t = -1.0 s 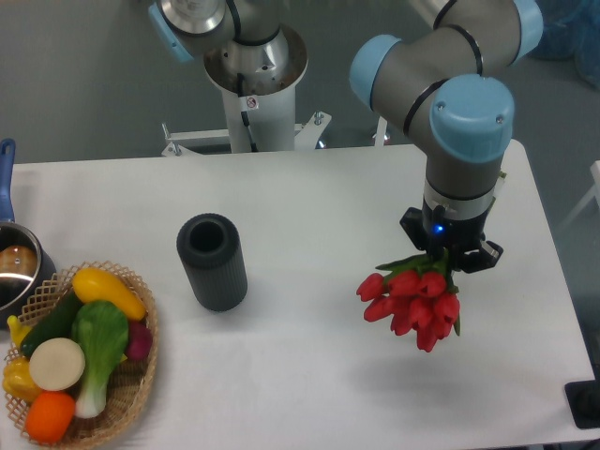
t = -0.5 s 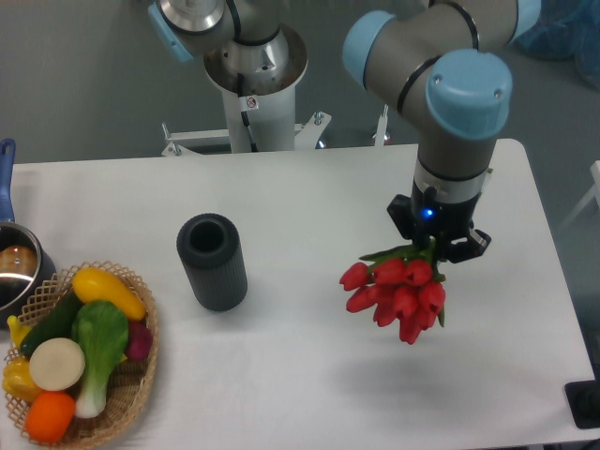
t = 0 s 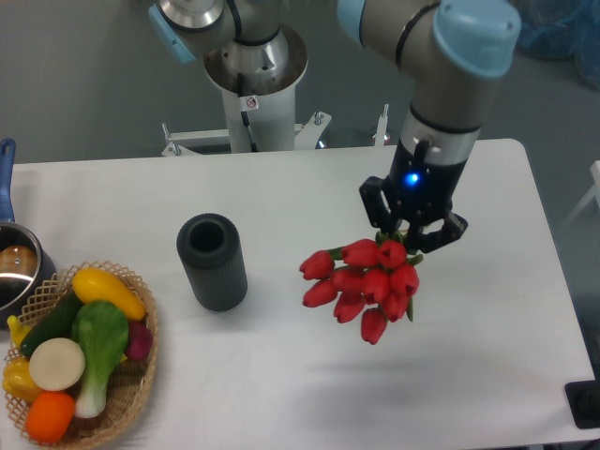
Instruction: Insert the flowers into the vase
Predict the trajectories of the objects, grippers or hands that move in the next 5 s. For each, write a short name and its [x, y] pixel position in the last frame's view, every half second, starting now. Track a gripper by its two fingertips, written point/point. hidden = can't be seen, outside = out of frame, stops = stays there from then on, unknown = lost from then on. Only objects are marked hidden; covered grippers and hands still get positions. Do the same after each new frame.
red tulip bouquet: [371, 275] [308, 233] [245, 192] [182, 150] [178, 146] [177, 147] [180, 156] [182, 164] [186, 178] [191, 194] [190, 206]
gripper: [393, 257]/[393, 257] [334, 267]/[334, 267] [265, 233]/[265, 233] [198, 185]/[198, 185] [185, 176]/[185, 176] [192, 174]/[192, 174] [198, 178]/[198, 178] [196, 185]/[196, 185] [201, 201]/[200, 200] [207, 215]/[206, 213] [211, 227]/[205, 219]

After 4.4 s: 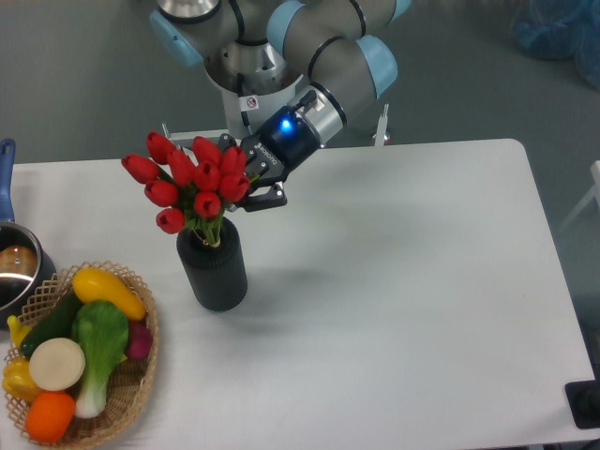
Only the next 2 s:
red tulip bouquet: [191, 193] [190, 204] [189, 216] stops
gripper: [206, 213]/[205, 212] [212, 225]/[207, 220] [230, 239]/[194, 197] [231, 239]/[195, 197] [273, 221]/[233, 187]

